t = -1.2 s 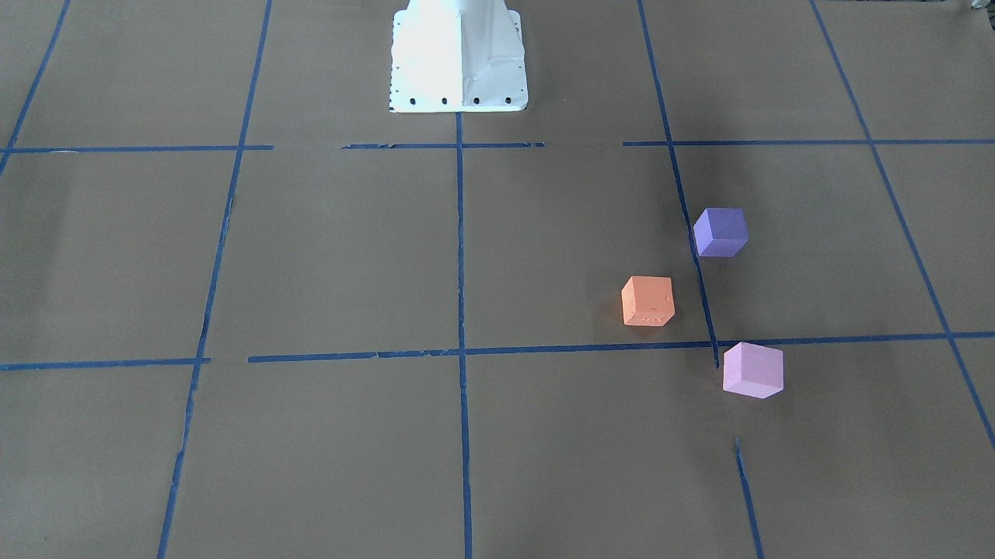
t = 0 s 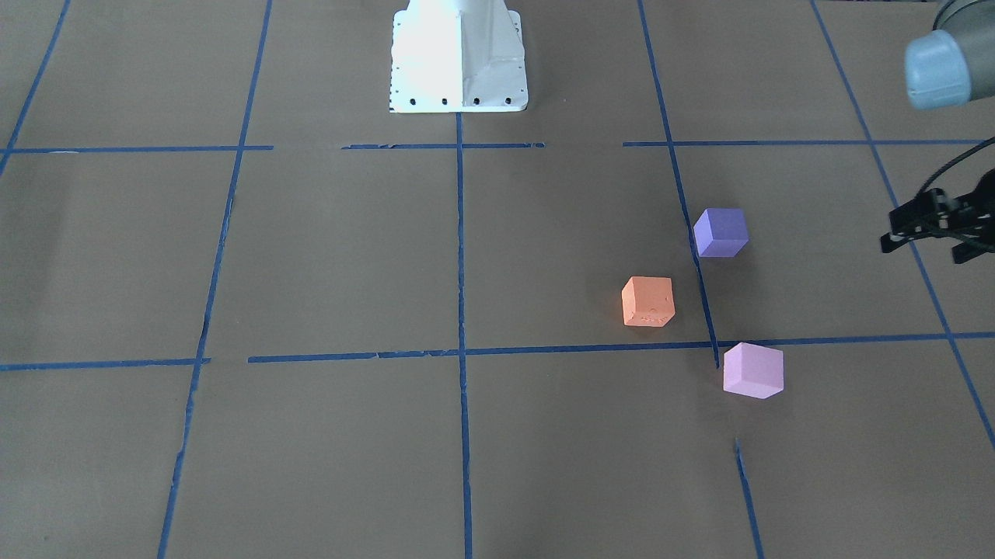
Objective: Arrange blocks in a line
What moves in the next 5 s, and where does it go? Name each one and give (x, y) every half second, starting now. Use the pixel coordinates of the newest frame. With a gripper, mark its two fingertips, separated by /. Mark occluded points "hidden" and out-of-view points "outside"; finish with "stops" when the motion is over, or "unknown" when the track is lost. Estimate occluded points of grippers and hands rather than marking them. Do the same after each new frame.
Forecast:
orange block: (648, 301) (648, 301) (648, 301) (648, 301) (648, 301) (649, 302) (649, 304) (691, 294) (782, 272) (826, 272) (800, 283)
robot's left gripper: (958, 254)/(890, 244) (769, 266)/(707, 260) (697, 273)/(640, 274) (683, 288)/(629, 292) (682, 296)/(628, 301) (678, 300)/(626, 304) (665, 305)/(632, 307) (701, 277)/(667, 278) (808, 260)/(771, 259) (851, 273)/(816, 270) (789, 285)/(757, 285)

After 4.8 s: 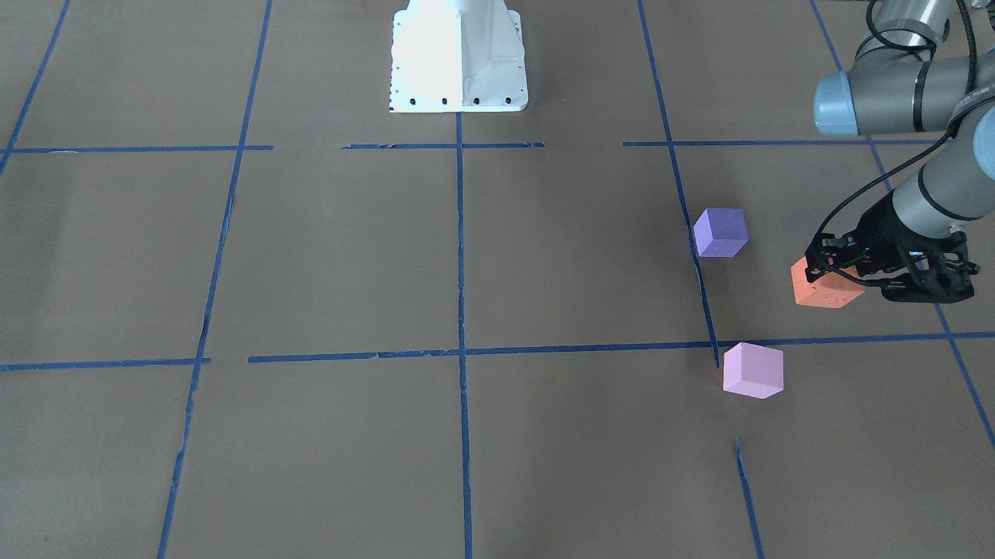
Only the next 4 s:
orange block: (827, 281) (767, 285) (731, 290) (735, 297) stops
robot's left gripper: (830, 285)/(796, 284) (754, 285)/(723, 284) (750, 298)/(720, 297) (754, 302)/(724, 301) (764, 301)/(712, 299) (786, 298)/(730, 295) (930, 269)/(859, 264) outside outside

